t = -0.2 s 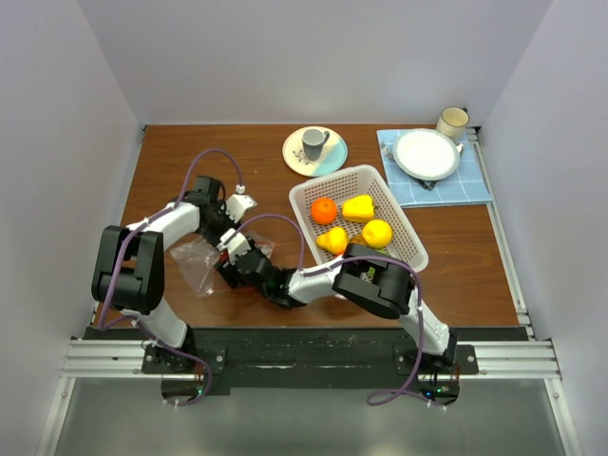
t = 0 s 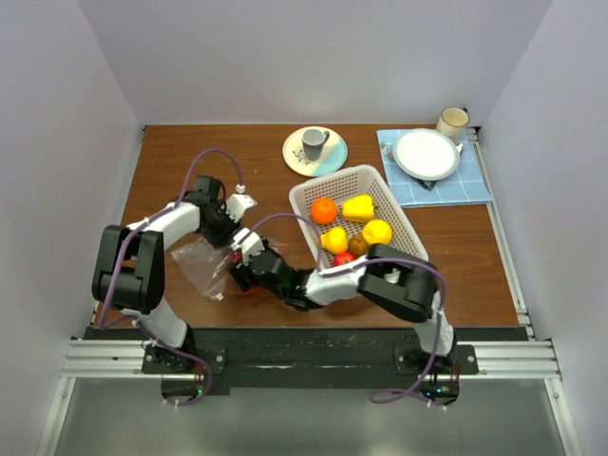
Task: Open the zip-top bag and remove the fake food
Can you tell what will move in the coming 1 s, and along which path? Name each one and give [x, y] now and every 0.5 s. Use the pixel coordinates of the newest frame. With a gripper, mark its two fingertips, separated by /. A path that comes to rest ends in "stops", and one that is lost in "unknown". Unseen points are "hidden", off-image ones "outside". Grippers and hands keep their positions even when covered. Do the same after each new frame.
clear zip-top bag with orange seal: [222, 264] [226, 254] [235, 243]
red fake fruit: [344, 262] [294, 225] [333, 256]
robot's left gripper: [217, 235]/[225, 244] [217, 219]/[223, 226] [222, 159]/[247, 180]
robot's right gripper: [234, 269]/[252, 252] [283, 234]/[307, 222] [326, 213]/[360, 207]

